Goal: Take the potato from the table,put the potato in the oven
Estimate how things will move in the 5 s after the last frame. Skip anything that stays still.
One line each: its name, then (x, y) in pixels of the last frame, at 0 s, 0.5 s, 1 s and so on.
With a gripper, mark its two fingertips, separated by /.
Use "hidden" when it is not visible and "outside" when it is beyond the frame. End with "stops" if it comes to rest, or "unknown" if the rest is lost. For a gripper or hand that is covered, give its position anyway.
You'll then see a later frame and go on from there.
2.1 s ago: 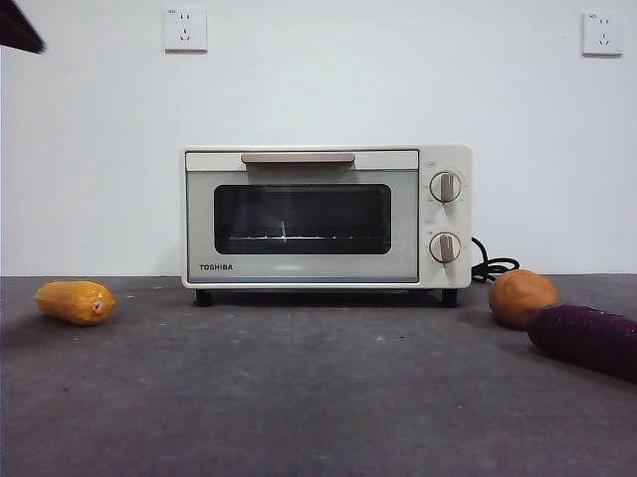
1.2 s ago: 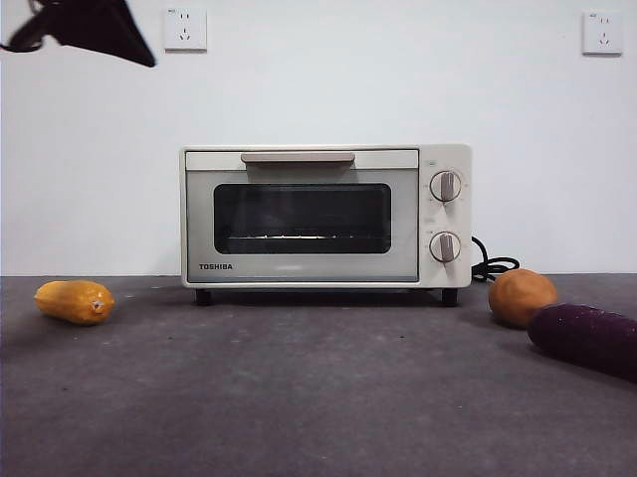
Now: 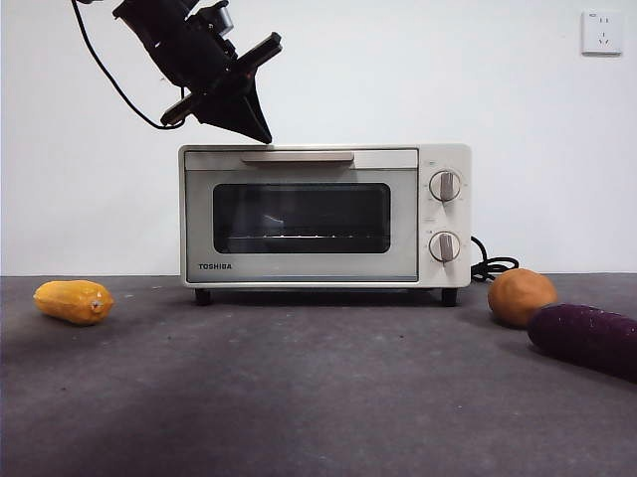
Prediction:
oven door with glass window: (302, 216) (302, 216) (300, 216) (298, 222) (295, 239) (293, 258) (291, 276) (291, 289) stops
left gripper: (268, 143)/(272, 139) (271, 153)/(275, 150) (270, 159)/(274, 156) (264, 181)/(269, 179) (279, 222)/(285, 220) (276, 260)/(282, 259) (268, 232)/(275, 231) (267, 134)/(274, 132) outside outside outside
right gripper: outside outside outside outside outside outside outside (617, 77)/(635, 104) (501, 164)/(586, 192) (477, 260)/(568, 283) (498, 303)/(568, 304)

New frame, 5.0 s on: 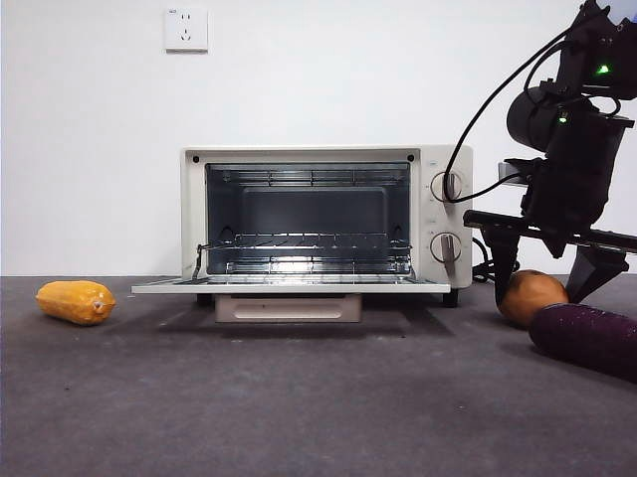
orange-brown potato: (532, 299) (551, 188) (481, 10) (345, 87) (322, 215) (308, 209) (309, 216) (305, 220) stops
right gripper: (499, 305)/(568, 305) (518, 220)/(593, 219) outside (309, 80)/(381, 109) (292, 218)/(351, 229) (280, 213)/(334, 222) (282, 221)/(336, 230) (280, 229)/(353, 240) (311, 168)/(404, 172) outside outside

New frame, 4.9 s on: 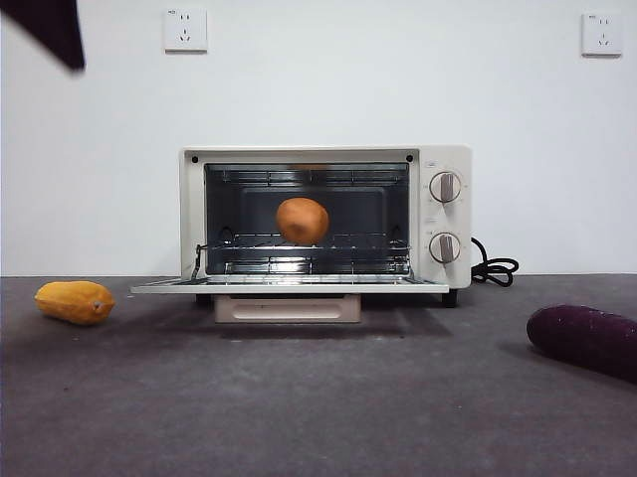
oven door with glass window: (291, 292) (291, 292) (291, 292) (291, 292) (291, 292) (291, 292) (292, 291) (294, 290) (296, 268) (297, 248) (292, 284)
left gripper: (76, 72)/(84, 69) (60, 221)/(68, 218) (80, 312)/(88, 308) (112, 310)/(119, 306) (121, 327)/(127, 323) (130, 321)/(136, 318) (136, 316)/(141, 312) (140, 313)/(145, 309) (142, 277)/(147, 273) (147, 222)/(151, 218) (151, 224)/(155, 220)

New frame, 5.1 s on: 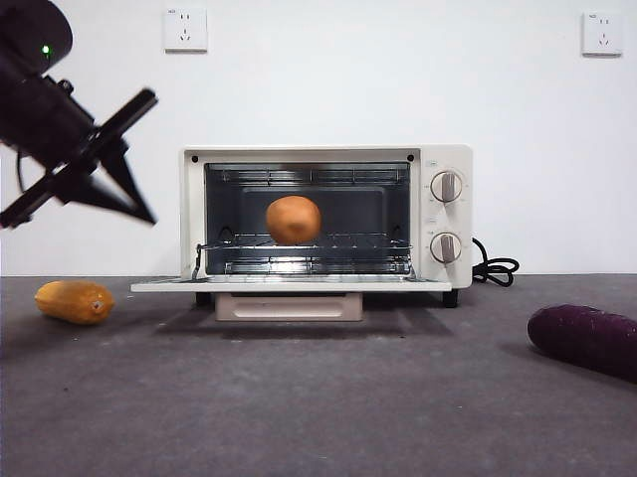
oven door with glass window: (292, 291) (291, 292) (291, 292) (292, 291) (290, 290) (289, 287) (295, 236) (298, 221) (301, 217) stops
orange-brown potato: (293, 221) (292, 222) (292, 222) (292, 221) (292, 220) (292, 219) (294, 206) (295, 207) (297, 214) stops
left gripper: (151, 225)/(155, 221) (117, 272)/(123, 268) (127, 333)/(133, 329) (135, 328)/(140, 324) (158, 315)/(163, 311) (172, 306)/(177, 302) (204, 247)/(208, 243) (208, 208)/(211, 204) (211, 140)/(215, 137) (226, 116)/(230, 112) outside

